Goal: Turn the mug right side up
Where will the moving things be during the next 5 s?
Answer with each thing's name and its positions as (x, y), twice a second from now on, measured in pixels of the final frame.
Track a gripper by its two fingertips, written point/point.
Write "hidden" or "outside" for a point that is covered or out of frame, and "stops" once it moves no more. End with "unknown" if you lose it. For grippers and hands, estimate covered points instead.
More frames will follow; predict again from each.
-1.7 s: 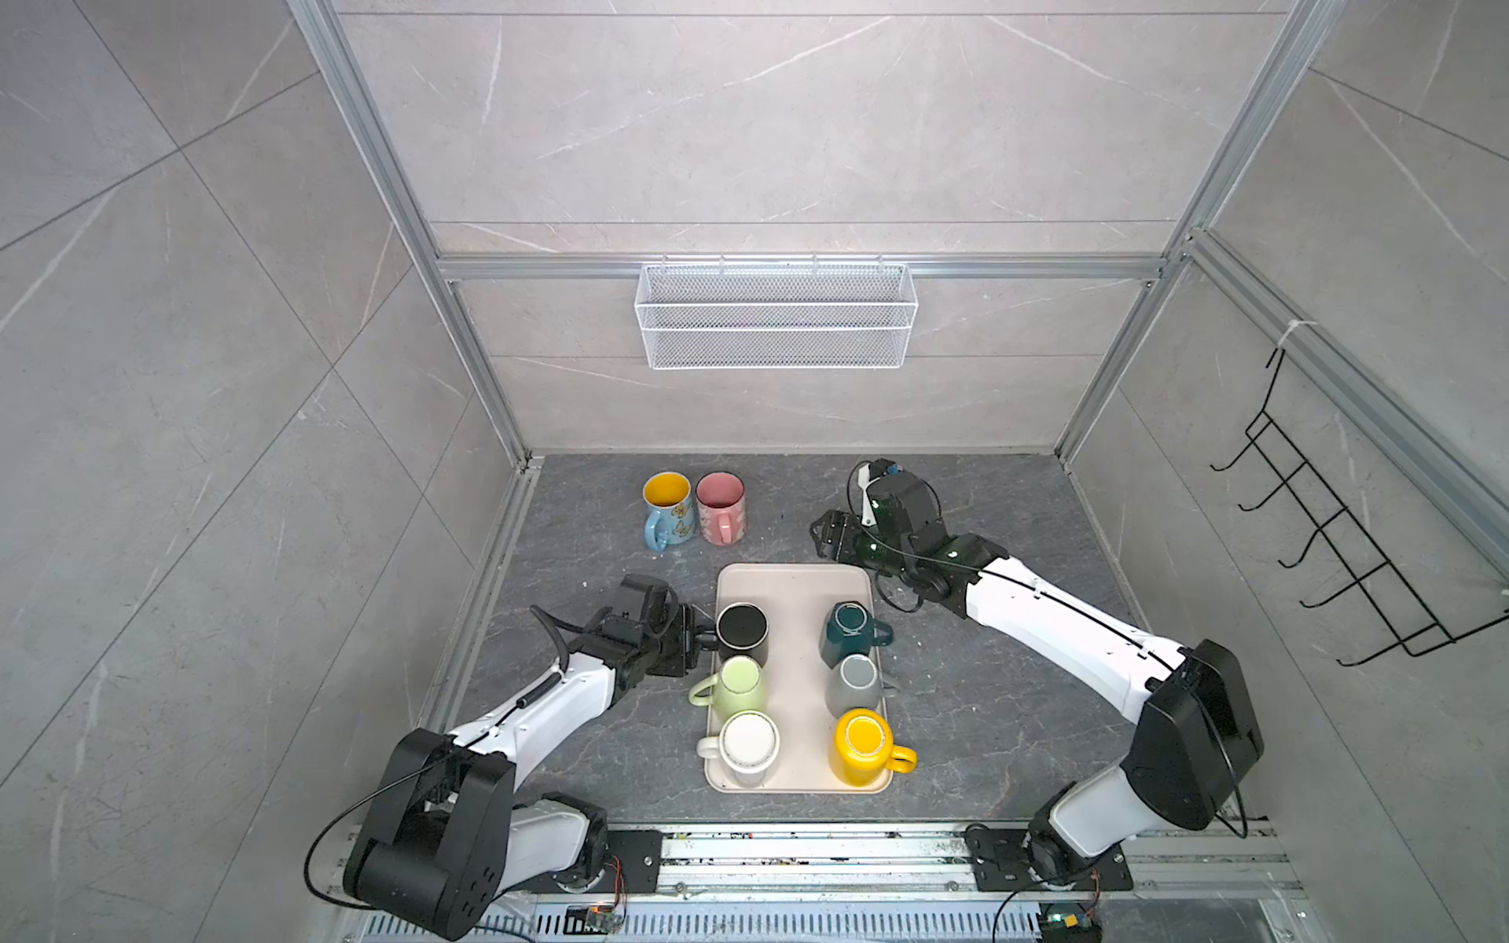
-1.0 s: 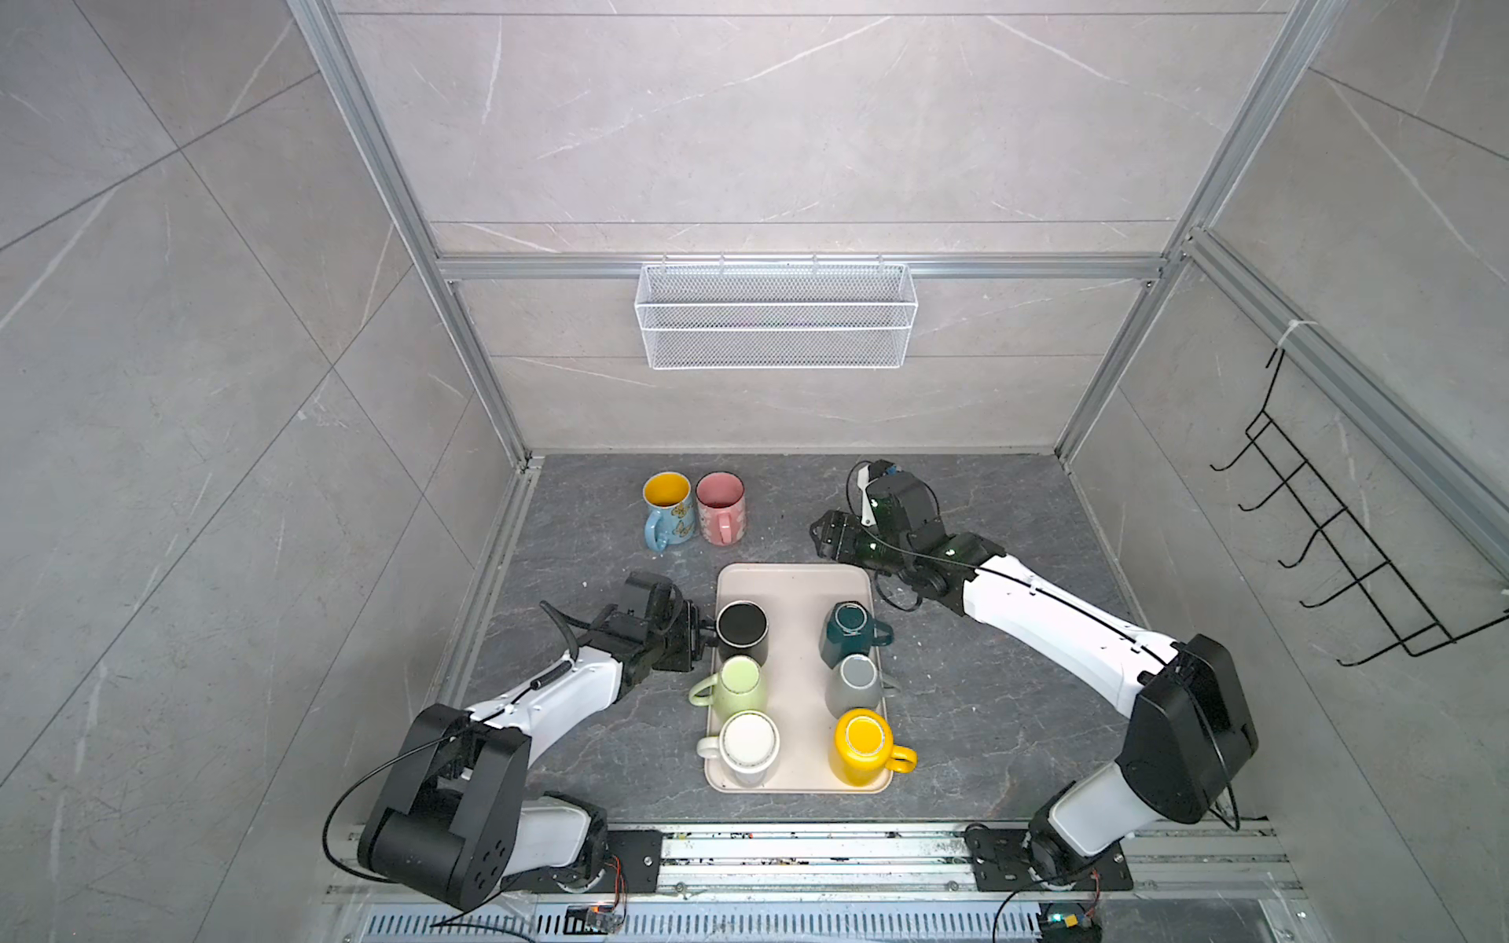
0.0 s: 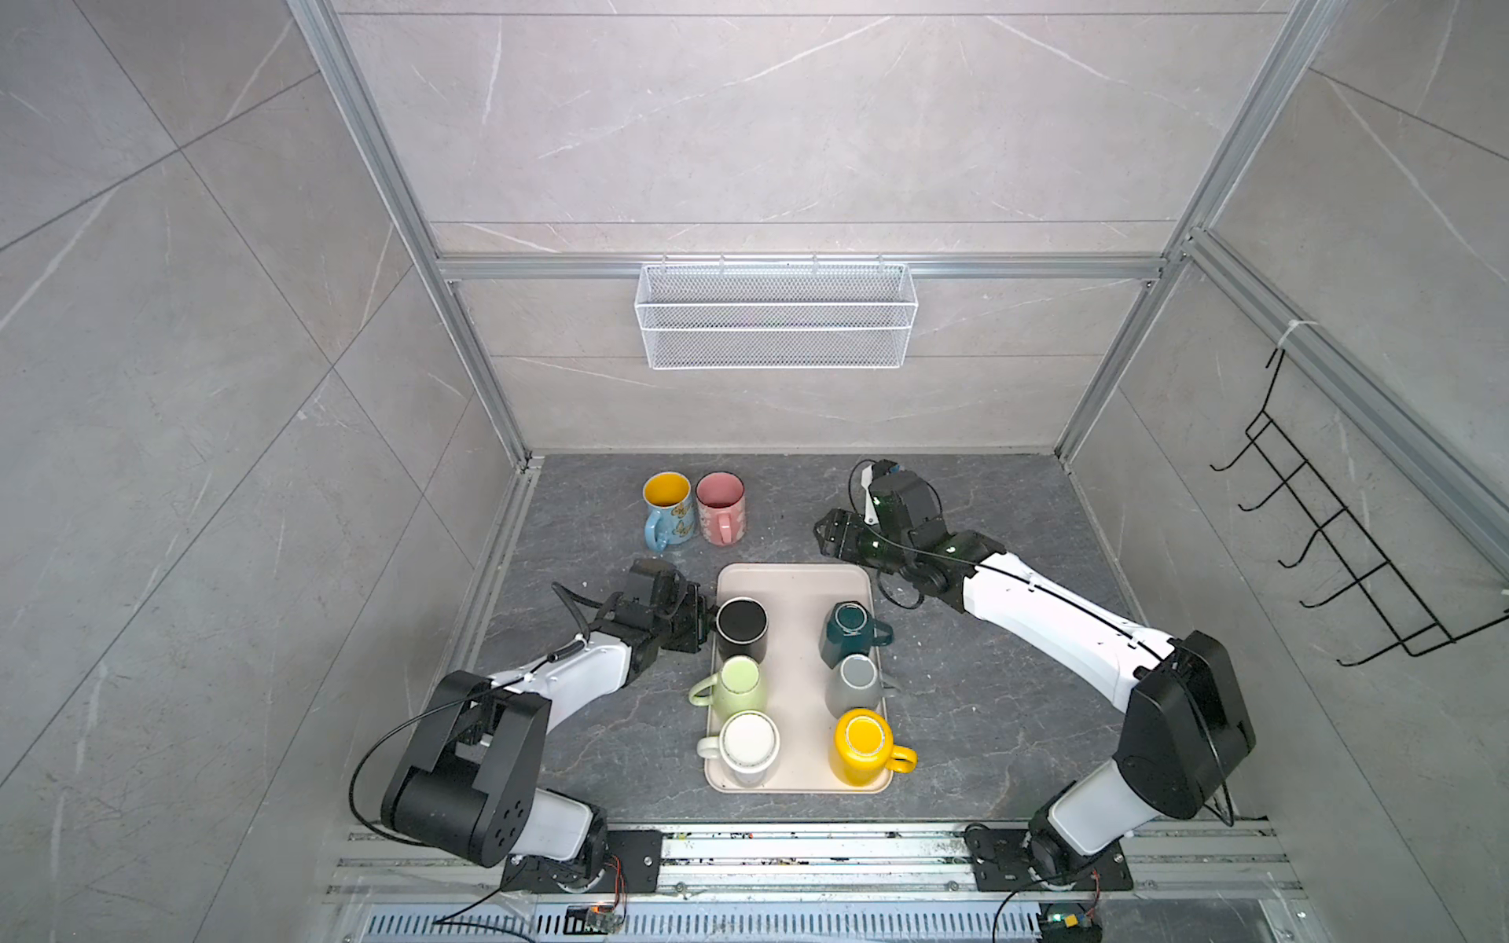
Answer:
black mug: (740, 629) (744, 603) (738, 590) (738, 580) (737, 571) (716, 539) (717, 519) (720, 497) (735, 487) stops
left gripper: (717, 613)/(714, 625) (722, 588)/(718, 599) (720, 572)/(715, 585) (724, 559)/(719, 573) (745, 570)/(737, 582) (736, 535)/(725, 541) (745, 519)/(733, 523) (755, 506)/(744, 511) (771, 505)/(759, 506) (782, 505)/(770, 505) (785, 505)/(773, 505)
right gripper: (814, 528)/(823, 552) (815, 528)/(823, 552) (815, 529)/(823, 552) (814, 533)/(823, 554) (812, 535)/(823, 556) (797, 496)/(817, 521) (776, 460)/(806, 488) (772, 460)/(803, 485) (767, 473)/(789, 494) stops

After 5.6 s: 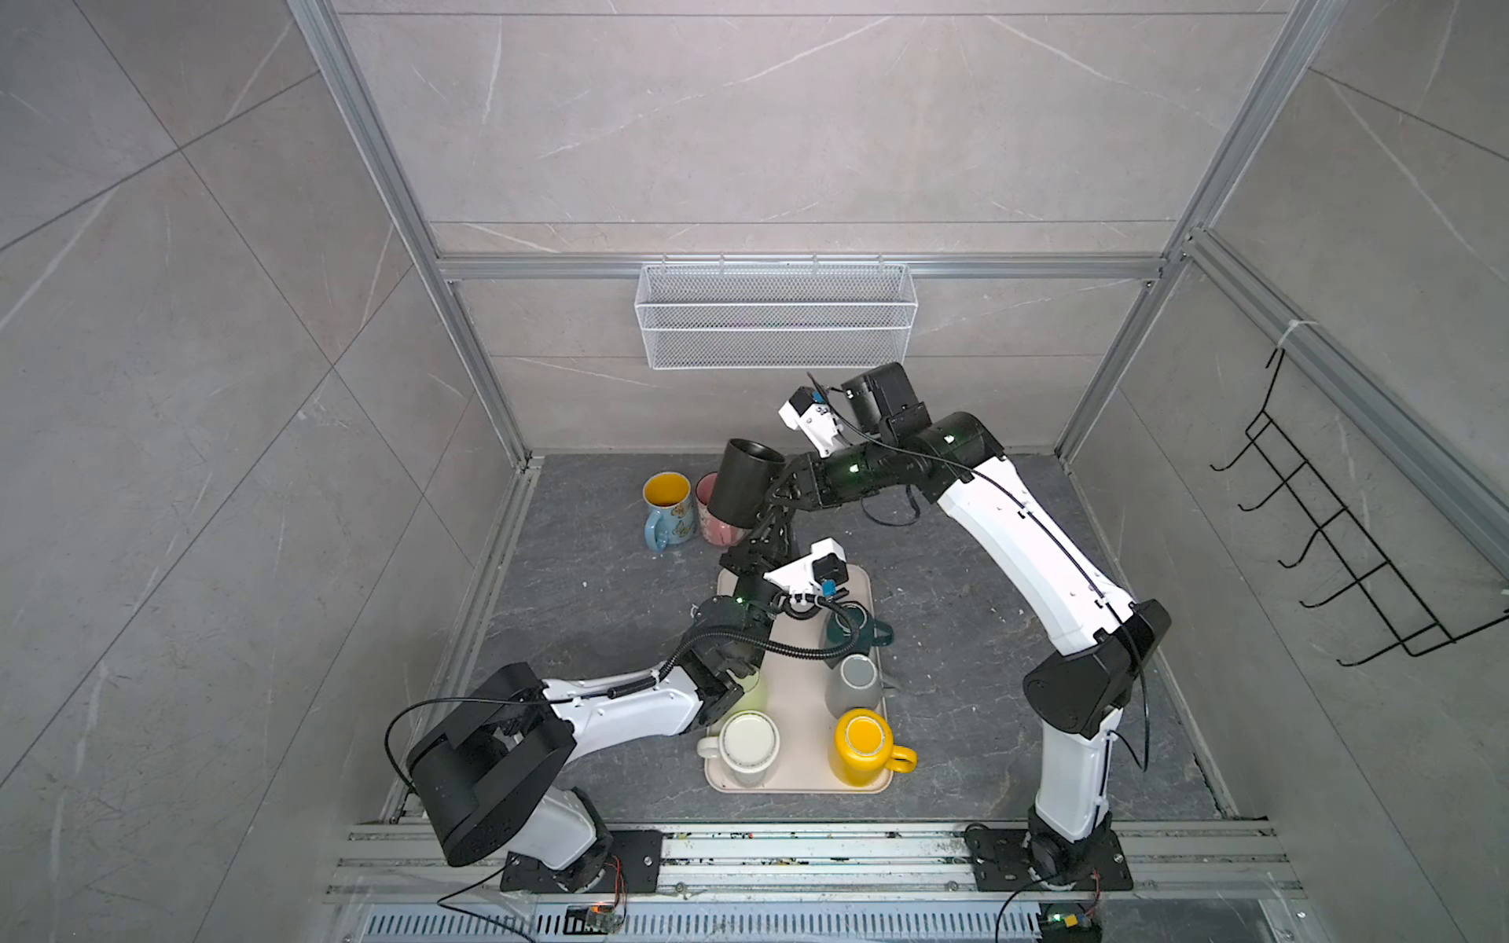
black mug: (745, 483) (751, 484) (765, 479) (777, 478) (776, 488) (780, 494) (775, 505) stops
left gripper: (785, 505)/(773, 505) (790, 511)/(772, 509) (789, 516)/(758, 507) (762, 517)/(728, 504) (712, 516)/(699, 511) (686, 541)/(675, 531) (690, 550)/(676, 536) (687, 554)/(672, 539) (684, 559)/(670, 542) stops

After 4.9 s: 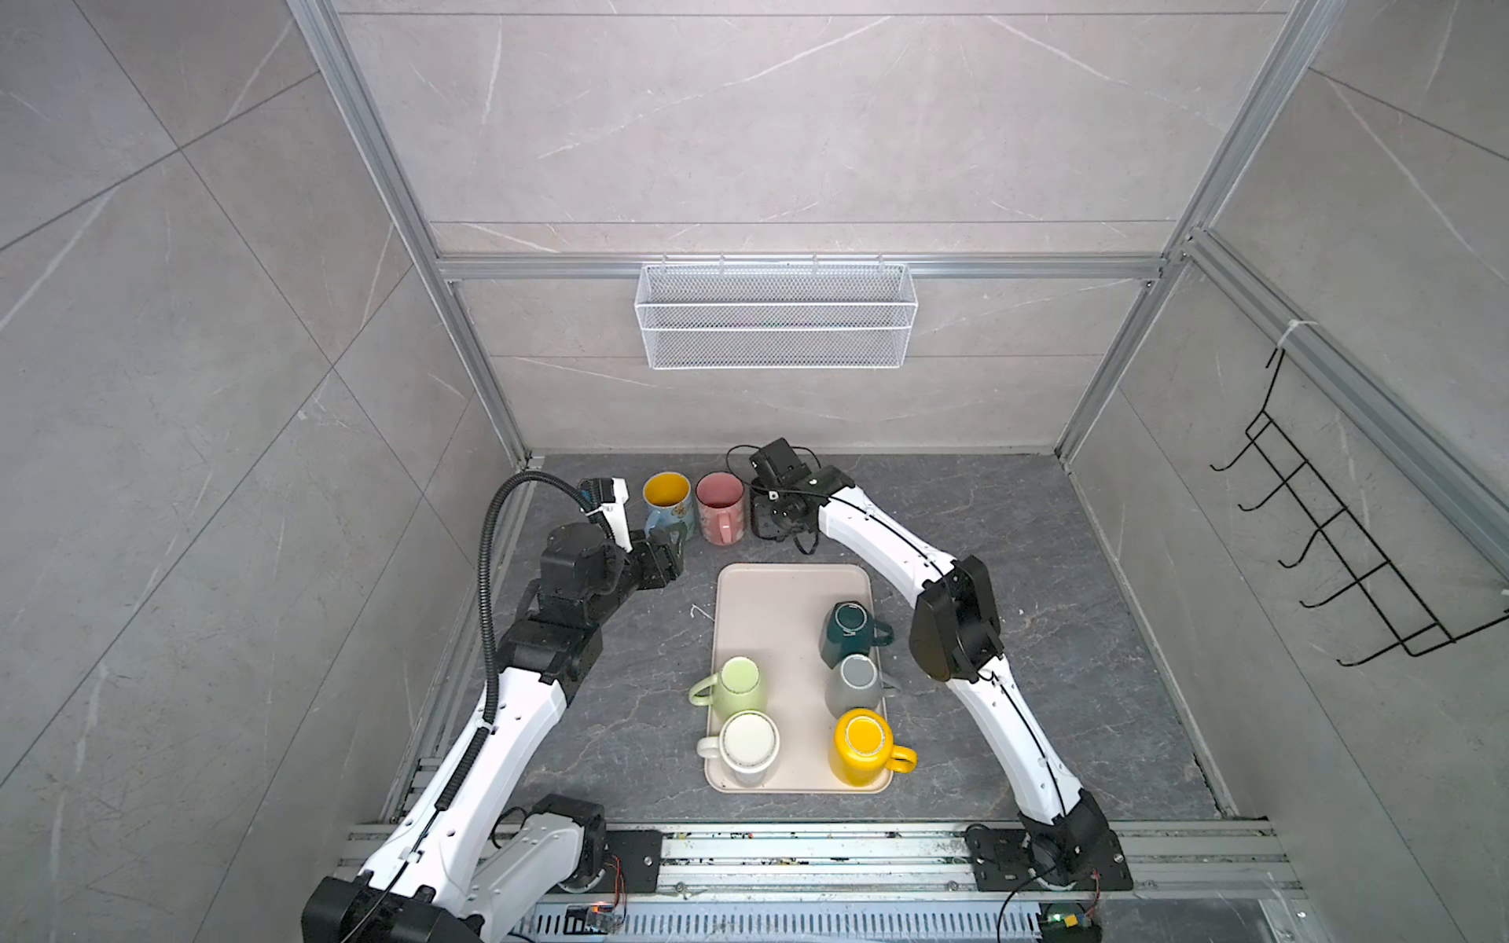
right gripper: (771, 514)/(783, 523) (768, 519)/(783, 527) (765, 525)/(783, 532) (764, 530)/(783, 538) (797, 502)/(802, 528) (865, 561)/(891, 592) (873, 573)/(889, 605) (880, 585)/(888, 619) (882, 594)/(885, 627) (878, 601)/(880, 628) (873, 607)/(875, 629)

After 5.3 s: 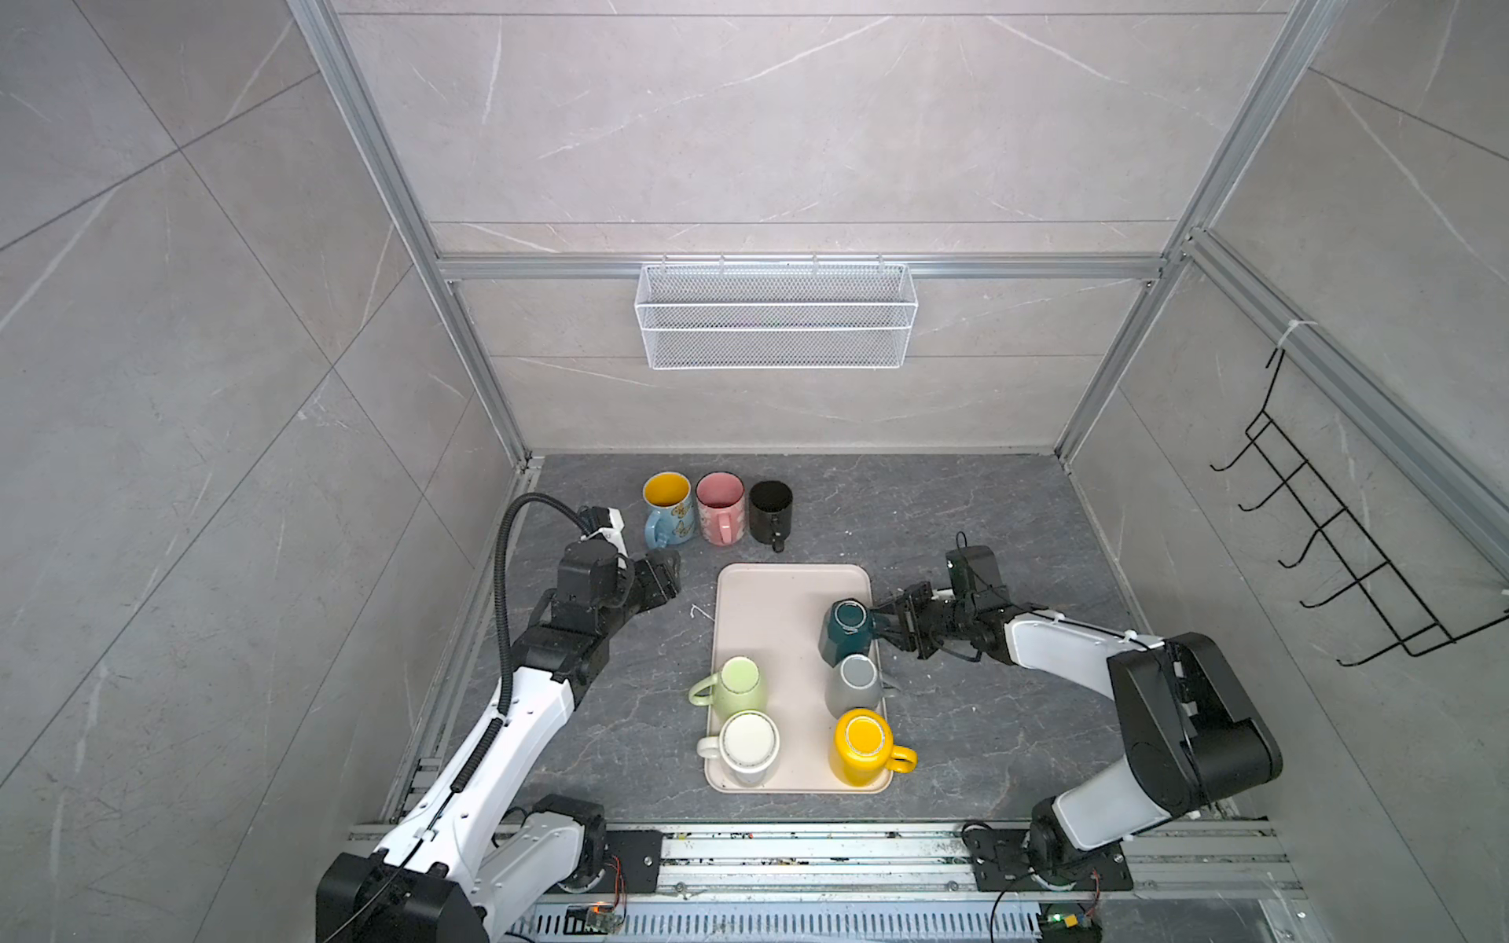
right gripper: (870, 611)/(872, 629) (860, 595)/(868, 610) (853, 576)/(862, 590) (853, 572)/(862, 588) (852, 588)/(861, 606) (847, 591)/(855, 615) (840, 573)/(853, 604) (834, 567)/(855, 599) (828, 570)/(853, 600) (820, 575)/(851, 604) (824, 584)/(847, 605)

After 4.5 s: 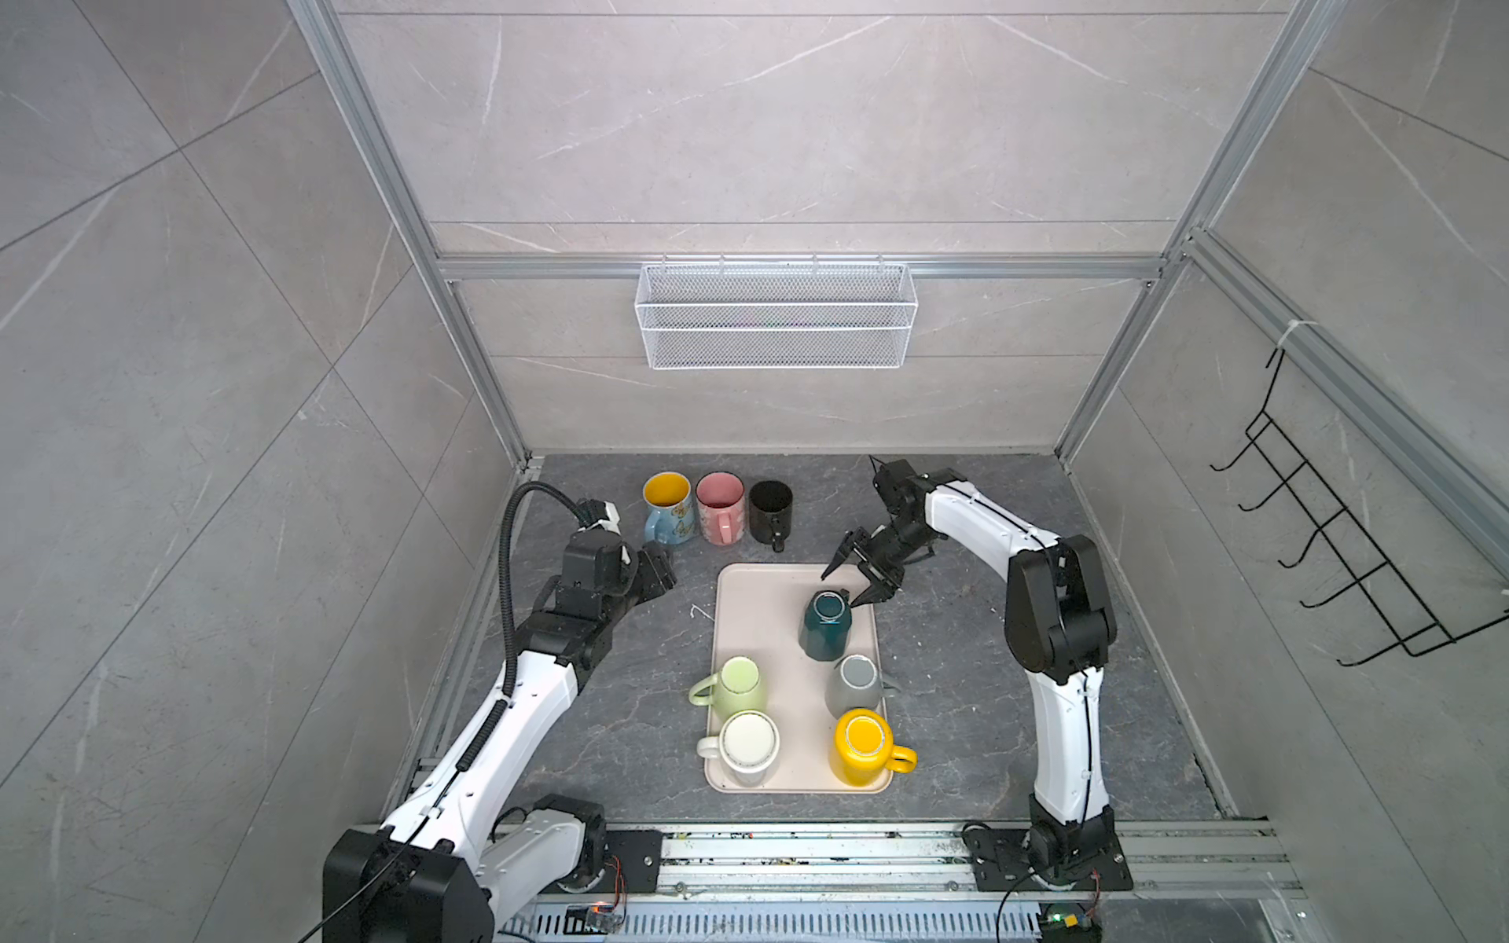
dark teal mug: (825, 625) (823, 626) (821, 626) (822, 623) (823, 620) (842, 592) (850, 585) (857, 579) (848, 571) (830, 557) (820, 550)
left gripper: (674, 580)/(665, 559) (673, 581)/(664, 560) (672, 582)/(663, 561) (672, 582)/(663, 561) (672, 582)/(663, 561) (674, 575)/(665, 553) (680, 556)/(670, 532) (685, 537)/(676, 511) (703, 517)/(704, 493) (736, 540)/(749, 518) (766, 573)/(781, 553)
right gripper: (820, 575)/(851, 604) (824, 584)/(847, 605) (826, 591)/(843, 605) (821, 588)/(836, 599) (816, 585)/(830, 594) (820, 561)/(834, 573) (826, 560)/(837, 573) (831, 559)/(841, 573) (809, 571)/(820, 581) (788, 576)/(802, 581) (781, 580)/(796, 583)

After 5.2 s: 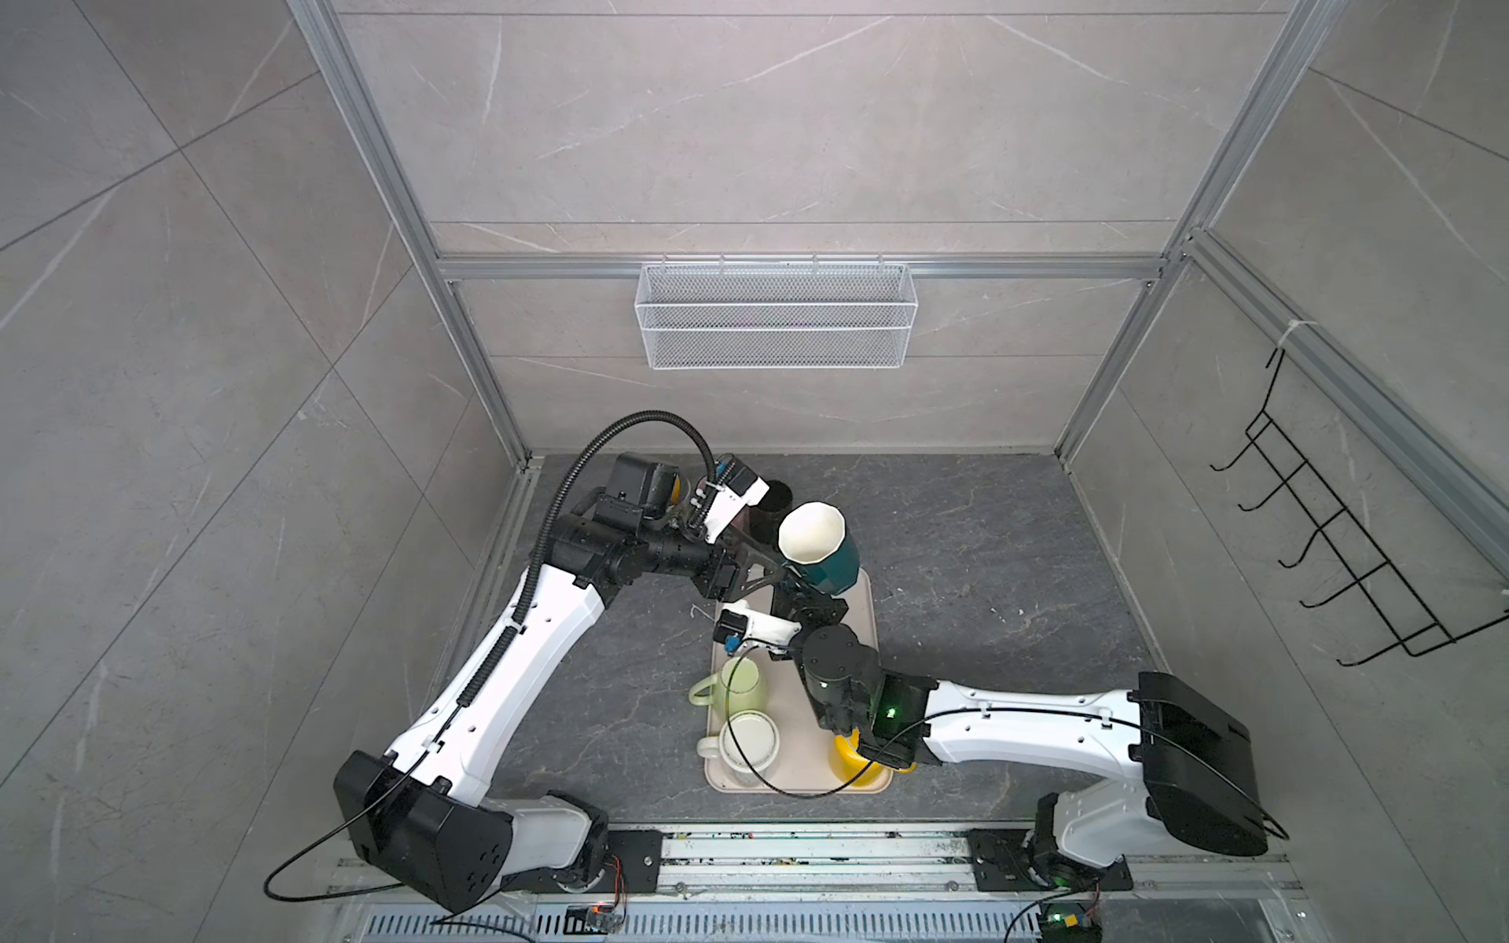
dark teal mug: (818, 549) (814, 552) (814, 548) (814, 533) (815, 515) (830, 493) (830, 500) (828, 507) hidden hidden hidden
left gripper: (776, 582)/(790, 563) (780, 585)/(792, 571) (788, 581)/(796, 571) (793, 567)/(801, 558) (797, 551)/(805, 542) (811, 535)/(823, 523) (823, 535)/(835, 526) stops
right gripper: (780, 582)/(795, 585) (780, 587)/(795, 589) (780, 585)/(799, 583) (807, 585)/(824, 591) (841, 585)/(855, 602) (875, 587)/(882, 620) (863, 587)/(882, 613) stops

